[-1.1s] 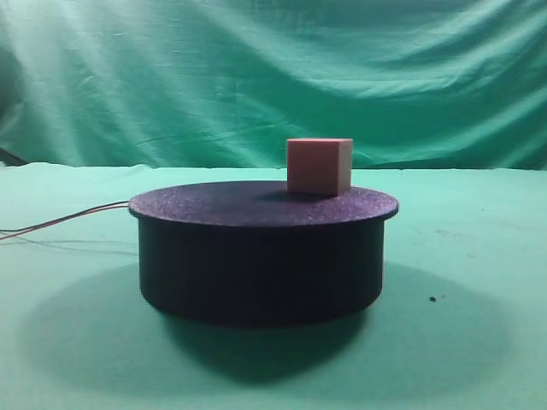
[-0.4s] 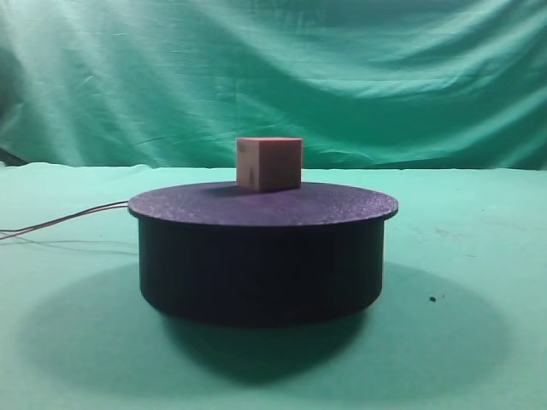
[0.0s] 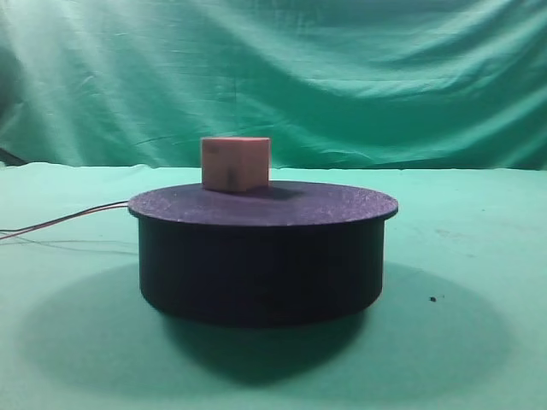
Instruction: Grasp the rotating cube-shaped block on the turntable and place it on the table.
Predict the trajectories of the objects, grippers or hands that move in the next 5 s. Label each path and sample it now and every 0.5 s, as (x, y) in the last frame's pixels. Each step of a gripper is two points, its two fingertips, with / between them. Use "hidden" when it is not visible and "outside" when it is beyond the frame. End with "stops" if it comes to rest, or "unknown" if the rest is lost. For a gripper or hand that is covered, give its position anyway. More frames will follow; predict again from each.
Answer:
pink cube block: (236, 164) (207, 168) (197, 172) (218, 176) (267, 178) (318, 177) (339, 171) (407, 56) (494, 183) (520, 255) (525, 271)
black robot gripper: outside outside outside outside outside (306, 17)/(446, 93) (296, 144)/(394, 170) (389, 55)/(445, 66) (480, 190)/(521, 188) outside outside

